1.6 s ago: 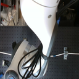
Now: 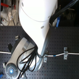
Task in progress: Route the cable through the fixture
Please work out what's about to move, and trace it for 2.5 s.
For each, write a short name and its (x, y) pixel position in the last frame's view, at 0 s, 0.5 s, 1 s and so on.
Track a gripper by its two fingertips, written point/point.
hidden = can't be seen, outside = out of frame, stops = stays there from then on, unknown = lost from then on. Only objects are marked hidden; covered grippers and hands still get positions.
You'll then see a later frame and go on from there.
robot gripper: (28, 59)/(29, 57) (28, 60)/(29, 58) (28, 61)/(29, 60) (27, 61)/(28, 60) (25, 60)/(26, 59) (23, 60)/(24, 58)

